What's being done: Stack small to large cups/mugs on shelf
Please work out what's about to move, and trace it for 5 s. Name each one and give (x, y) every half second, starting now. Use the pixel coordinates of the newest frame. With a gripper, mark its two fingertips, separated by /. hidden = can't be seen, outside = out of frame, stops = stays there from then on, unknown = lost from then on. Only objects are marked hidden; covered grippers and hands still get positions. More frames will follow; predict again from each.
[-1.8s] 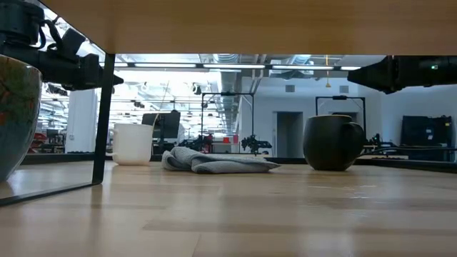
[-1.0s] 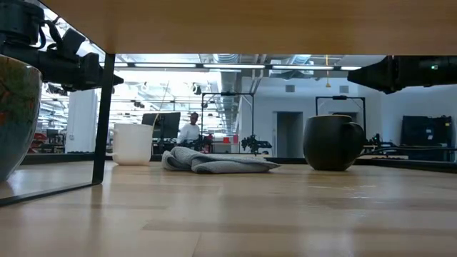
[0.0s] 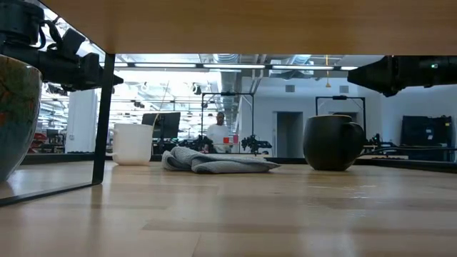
robot's left gripper: (117, 83)/(122, 82) (117, 83)/(122, 82) (121, 81)/(124, 80) (128, 73)/(130, 70) (136, 78)/(139, 75) (138, 85)/(140, 82) (132, 101)/(136, 100) (129, 121)/(133, 122) (125, 122)/(130, 123) (122, 124)/(127, 124) (119, 125)/(124, 125)

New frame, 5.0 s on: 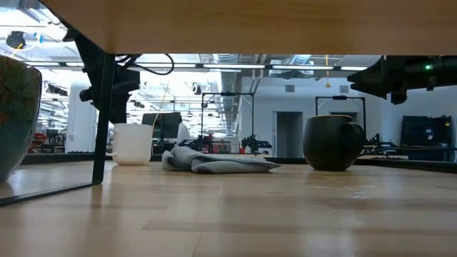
robot's left gripper: (119, 125)/(124, 125) (118, 126)/(123, 126) (124, 126)/(129, 126) (125, 127)/(129, 128) (125, 127)/(129, 128) (127, 127)/(127, 127) (127, 127)/(128, 127) (127, 128)/(127, 128) (127, 128)/(127, 128) (126, 129)/(128, 129) (122, 134)/(125, 134)

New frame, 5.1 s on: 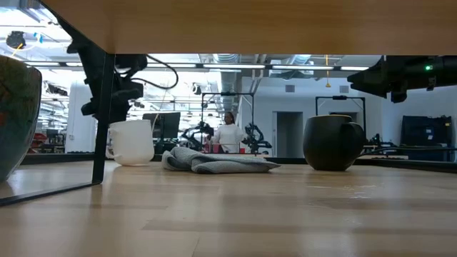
white mug: (131, 143) (132, 143) (133, 143) (134, 143) (140, 133) (154, 91) hidden hidden hidden hidden hidden
robot's left gripper: (120, 139)/(124, 139) (128, 139)/(131, 138) (131, 138)/(134, 137) (132, 138)/(132, 137) (133, 136)/(133, 136) (149, 88)/(149, 88) (161, 45)/(161, 45) (186, 11)/(186, 11) outside outside outside
robot's right gripper: (348, 82)/(352, 89) (348, 82)/(352, 89) (348, 82)/(352, 89) (348, 83)/(352, 90) (348, 83)/(352, 90) (348, 83)/(352, 90) (348, 83)/(352, 90) (347, 89)/(351, 96) (345, 97)/(349, 104) stops

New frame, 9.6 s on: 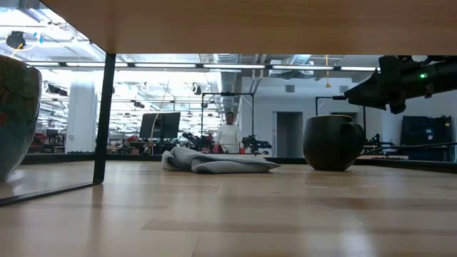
robot's left gripper: outside outside outside outside (151, 2)/(162, 1) (166, 49)/(172, 44) (163, 69)/(167, 66) (139, 68)/(142, 65) (123, 49)/(126, 46) (121, 64)/(124, 63) (121, 73)/(124, 73)
robot's right gripper: (344, 97)/(349, 105) (344, 98)/(349, 105) (344, 98)/(349, 106) (344, 98)/(349, 106) (344, 97)/(349, 105) (344, 97)/(349, 104) (345, 98)/(350, 105) (345, 97)/(350, 105) (345, 97)/(352, 105) (347, 73)/(352, 83) (332, 67)/(336, 72)

